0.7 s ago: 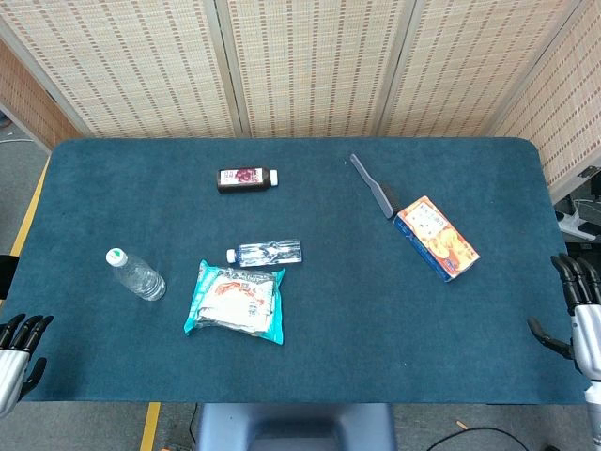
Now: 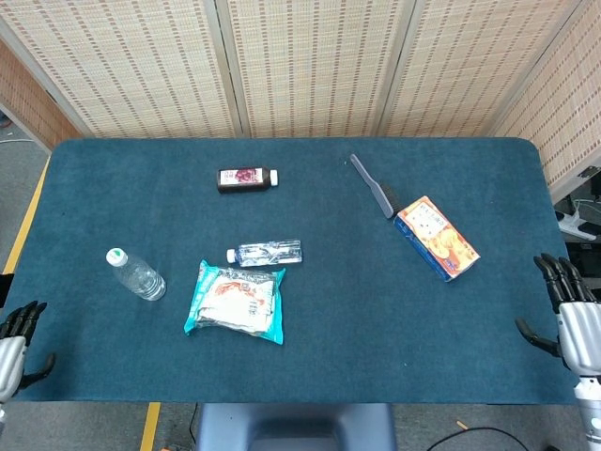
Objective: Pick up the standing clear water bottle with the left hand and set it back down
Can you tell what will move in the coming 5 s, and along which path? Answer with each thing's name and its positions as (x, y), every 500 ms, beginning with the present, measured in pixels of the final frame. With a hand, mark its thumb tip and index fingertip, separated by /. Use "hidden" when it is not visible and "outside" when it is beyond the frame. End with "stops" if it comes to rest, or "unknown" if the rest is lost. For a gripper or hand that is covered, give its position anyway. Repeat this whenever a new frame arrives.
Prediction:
clear bottle with green-and-white cap: (139, 276) (139, 276) (139, 276) (141, 274) (140, 277) (135, 271) (122, 260) (131, 259) (121, 258) (117, 261) (131, 265)
left robot hand: (53, 354)/(46, 303) (89, 322)/(73, 275) (121, 294)/(99, 251) (139, 286)/(116, 245) (144, 282)/(127, 245) (139, 273)/(130, 244) (132, 266)/(126, 236) (130, 262)/(133, 236) (124, 262)/(124, 235) (124, 265)/(119, 236) (131, 266)/(127, 238)
right robot hand: (517, 319)/(535, 256) (511, 323)/(523, 260) (505, 326)/(513, 263) (505, 325)/(513, 262) (503, 325)/(510, 262) (501, 325)/(507, 263) stops

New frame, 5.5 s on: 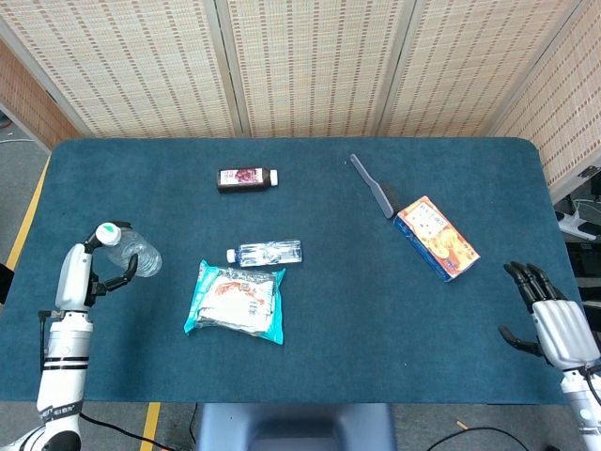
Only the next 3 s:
clear bottle with green-and-white cap: (131, 251) (146, 265) (127, 260) (136, 273) (133, 276) (133, 268) (131, 271)
left robot hand: (135, 255)/(131, 225) (148, 268)/(145, 239) (131, 263)/(127, 235) (140, 274)/(134, 249) (138, 283)/(121, 243) (109, 296)/(102, 249) (91, 297)/(88, 251)

